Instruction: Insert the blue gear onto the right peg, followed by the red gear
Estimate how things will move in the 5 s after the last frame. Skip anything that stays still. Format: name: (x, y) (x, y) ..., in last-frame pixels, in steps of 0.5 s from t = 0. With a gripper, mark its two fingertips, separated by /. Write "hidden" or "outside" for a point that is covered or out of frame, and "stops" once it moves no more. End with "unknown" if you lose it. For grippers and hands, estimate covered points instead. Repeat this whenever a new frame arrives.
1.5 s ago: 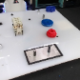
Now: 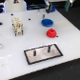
blue gear: (47, 23) (47, 23) (47, 23) (50, 23) (51, 22) (53, 21) (55, 19) (58, 21) (58, 29) (59, 37) (57, 45)
robot gripper: (49, 13)/(67, 11) (46, 19)/(62, 17) (42, 25)/(58, 22) (45, 26)/(56, 24) (46, 25)/(57, 23) (47, 24)/(59, 22) (49, 22)/(62, 20) (50, 25)/(65, 22) (51, 34)/(67, 31) (51, 43)/(68, 40) (49, 51)/(66, 47)

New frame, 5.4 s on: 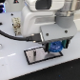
blue gear: (56, 46) (55, 43) (54, 43) (52, 45) (52, 45) (52, 44) (52, 44) (51, 45) (51, 46) (51, 46) (52, 46)
robot gripper: (48, 52)/(65, 48) (48, 48)/(64, 45) (46, 49)/(63, 46) (44, 50)/(61, 47) (44, 50)/(60, 47) (44, 50)/(61, 47) (44, 49)/(61, 46) (43, 50)/(60, 47) (43, 51)/(60, 47) (43, 51)/(60, 48) (44, 52)/(61, 48)

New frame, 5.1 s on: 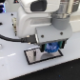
blue gear: (52, 47) (52, 46) (53, 44) (52, 46) (52, 46) (51, 48) (50, 50) (50, 51) (49, 51) stops
robot gripper: (44, 52)/(61, 48) (44, 52)/(61, 48) (45, 50)/(62, 47) (44, 52)/(61, 48) (44, 51)/(61, 48) (43, 53)/(60, 49) (43, 55)/(59, 52) (43, 56)/(59, 53) (42, 52)/(63, 47) (42, 43)/(65, 38) (43, 33)/(64, 29)

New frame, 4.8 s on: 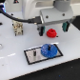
red gear: (52, 33) (52, 33) (52, 33) (52, 34) (52, 34) (54, 32) (57, 30) (59, 27) (59, 29) (57, 34) (55, 38)
robot gripper: (42, 36)/(65, 31) (43, 30)/(63, 26) (44, 34)/(63, 30) (44, 38)/(63, 34) (47, 38)/(61, 35) (49, 36)/(60, 34) (52, 34)/(62, 32) (54, 32)/(65, 29) (53, 34)/(65, 32) (50, 38)/(63, 36) (49, 43)/(62, 40)

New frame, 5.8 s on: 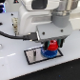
red gear: (53, 45) (52, 43) (52, 44) (51, 45) (51, 43) (51, 43) (51, 44) (51, 45) (50, 47) (50, 48) (50, 49)
robot gripper: (47, 50)/(59, 47) (46, 48)/(59, 45) (46, 48)/(58, 46) (45, 49)/(58, 47) (45, 47)/(58, 45) (45, 48)/(58, 45) (45, 48)/(58, 46) (45, 49)/(58, 47) (45, 51)/(57, 48) (44, 53)/(56, 50) (43, 53)/(58, 50)

